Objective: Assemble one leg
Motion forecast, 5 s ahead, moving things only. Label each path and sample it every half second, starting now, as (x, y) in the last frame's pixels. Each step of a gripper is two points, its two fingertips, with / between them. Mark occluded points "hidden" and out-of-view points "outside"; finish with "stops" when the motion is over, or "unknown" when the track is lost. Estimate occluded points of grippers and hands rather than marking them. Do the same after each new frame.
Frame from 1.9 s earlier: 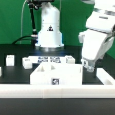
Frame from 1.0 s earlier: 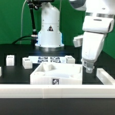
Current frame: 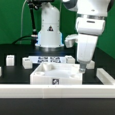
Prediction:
white square tabletop: (58, 74) (58, 74) (58, 74) (58, 74) (58, 74) (58, 73) (58, 74) (64, 75) (69, 76) (78, 78) (81, 79)
gripper: (82, 71)/(82, 65) (68, 65)/(69, 60) (67, 67)/(68, 62) (63, 71)/(65, 65) (64, 70)/(65, 67) (64, 68)/(65, 68) (64, 68)/(65, 68) (65, 70)/(64, 69) (66, 70)/(66, 69) (76, 72)/(75, 72) (77, 73)/(77, 72)

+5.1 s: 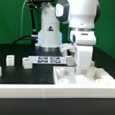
gripper: (77, 73)/(77, 72) (78, 76)/(75, 70) (79, 75)/(76, 69) (81, 59)/(80, 55) (79, 61)/(81, 57) (82, 61)/(91, 59) (87, 60)/(100, 58) (85, 60)/(99, 58) (84, 58)/(98, 57) (83, 59)/(97, 58) (81, 64)/(94, 62)

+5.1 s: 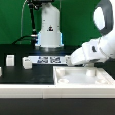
white table leg with tags: (88, 63) (88, 63) (87, 63) (87, 60) (86, 48) (87, 48) (88, 47) (93, 48) (97, 49) (102, 50) (99, 55)
gripper: (81, 65)/(94, 63) (82, 65)/(93, 64) (85, 65)/(91, 64) (85, 63)/(91, 62) (85, 49)/(91, 49) (86, 47)/(92, 47) (87, 46)/(94, 45) (92, 43)/(99, 42) (97, 44)/(105, 43) (98, 44)/(107, 44) (97, 48)/(106, 48)

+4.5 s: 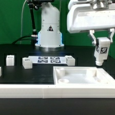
white table leg with tags: (102, 50) (99, 55) (98, 59) (101, 63) (104, 67) (103, 70) stops
gripper: (98, 44)/(107, 44) (97, 48)/(106, 48) (93, 52)/(102, 52) (98, 56)/(107, 55) (100, 59)/(109, 58) (99, 64)/(108, 63) (98, 64)/(107, 63) (93, 64)/(112, 63) (93, 60)/(113, 59) (93, 61)/(113, 59) (92, 62)/(112, 59)

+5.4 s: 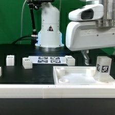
gripper: (90, 64)/(111, 61) (96, 63)/(106, 62) (97, 63)/(106, 62) (98, 63)/(108, 64) (99, 62)/(107, 64) (94, 62)/(112, 66) (93, 63)/outside (95, 65)/outside (94, 66)/(113, 64) (99, 65)/(108, 65) (98, 65)/(108, 66)

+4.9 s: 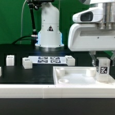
gripper: (98, 65)/(108, 65) (98, 65)/(107, 67) (98, 65)/(106, 67) (93, 65)/(113, 68) (94, 64)/outside (94, 65)/(114, 64) (96, 65)/(109, 64) (98, 65)/(107, 64) (98, 65)/(109, 65) (100, 64)/(109, 66) (99, 64)/(109, 67)

